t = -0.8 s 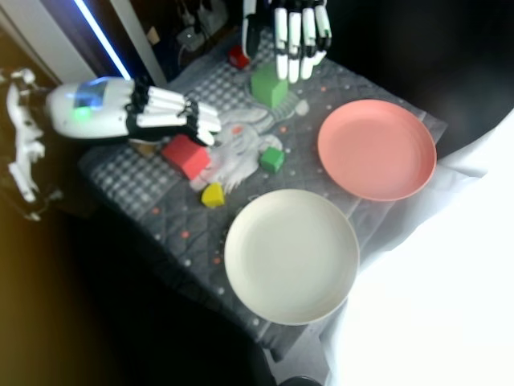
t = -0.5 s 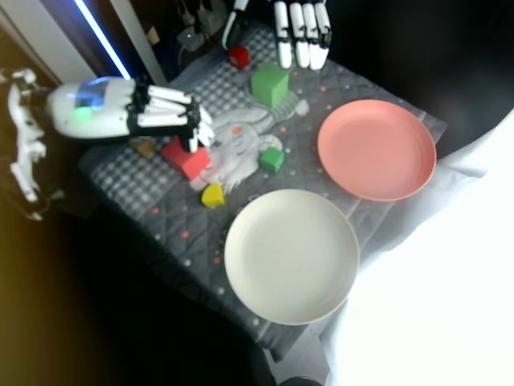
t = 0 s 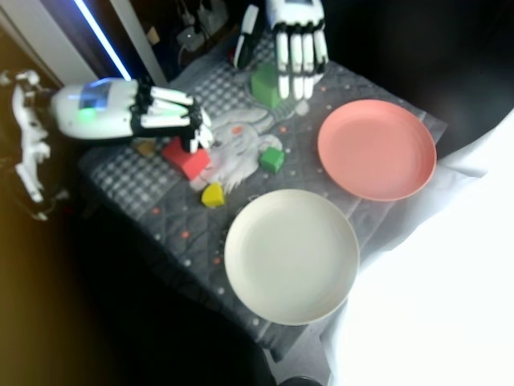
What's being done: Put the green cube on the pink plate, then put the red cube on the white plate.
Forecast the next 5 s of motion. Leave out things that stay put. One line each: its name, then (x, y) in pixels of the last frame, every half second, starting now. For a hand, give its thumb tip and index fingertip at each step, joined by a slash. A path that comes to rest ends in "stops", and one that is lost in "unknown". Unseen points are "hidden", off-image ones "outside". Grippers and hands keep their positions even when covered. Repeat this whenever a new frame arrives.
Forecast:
large green cube: (270, 85) (270, 85) (305, 70) (342, 71) (365, 98) (368, 119) (355, 136) stops
large red cube: (186, 156) (186, 156) (186, 156) (186, 156) (186, 156) (186, 156) (186, 156) (186, 156) (192, 155) (198, 153) (224, 165)
left robot hand: (177, 126)/(209, 123) (177, 126)/(210, 124) (178, 128)/(211, 125) (179, 130)/(212, 127) (179, 132)/(213, 128) (180, 133)/(214, 129) (180, 135)/(216, 130) (177, 140)/(219, 140) (180, 142)/(221, 143) (184, 144)/(223, 143) (209, 156)/(254, 153)
right robot hand: (239, 67)/(284, 96) (248, 80)/(279, 110) (285, 70)/(318, 88) (321, 73)/(358, 87) (343, 98)/(383, 119) (344, 117)/(385, 140) (320, 106)/(423, 130) (301, 51)/(401, 42) (294, 33)/(394, 15) (290, 24)/(391, 4) (280, 15)/(383, 0)

